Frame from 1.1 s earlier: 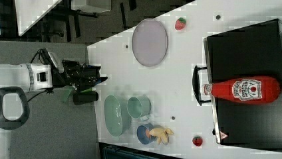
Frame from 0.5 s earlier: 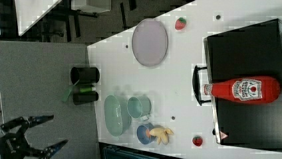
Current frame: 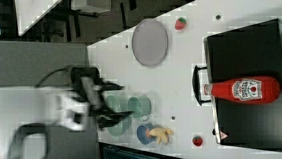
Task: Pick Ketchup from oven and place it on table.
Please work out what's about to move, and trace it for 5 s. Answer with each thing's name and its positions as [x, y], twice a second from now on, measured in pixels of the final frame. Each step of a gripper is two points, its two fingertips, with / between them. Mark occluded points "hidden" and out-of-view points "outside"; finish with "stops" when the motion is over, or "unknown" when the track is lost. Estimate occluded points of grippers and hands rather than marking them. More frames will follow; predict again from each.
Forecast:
red plush ketchup bottle: [246, 90] [246, 90] [246, 90] [246, 88] [205, 79] [163, 69] [126, 61] [138, 77] [153, 88] [170, 93] [173, 94]
robot gripper: [123, 87]/[133, 112] [178, 76]/[183, 107] [224, 68]/[225, 102] [240, 68]/[240, 99] [201, 63]/[204, 89] [160, 58]/[166, 79] [124, 55]/[131, 70] [136, 73]/[143, 85] [151, 85]/[158, 95] [169, 89]/[176, 101] [157, 76]/[168, 91]

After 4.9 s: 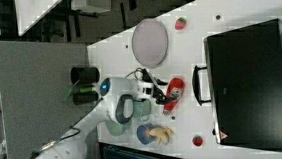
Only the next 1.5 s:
robot gripper: [168, 83]/[178, 99] [124, 53]/[137, 68] [107, 63]/[116, 77] [94, 70]/[100, 83]

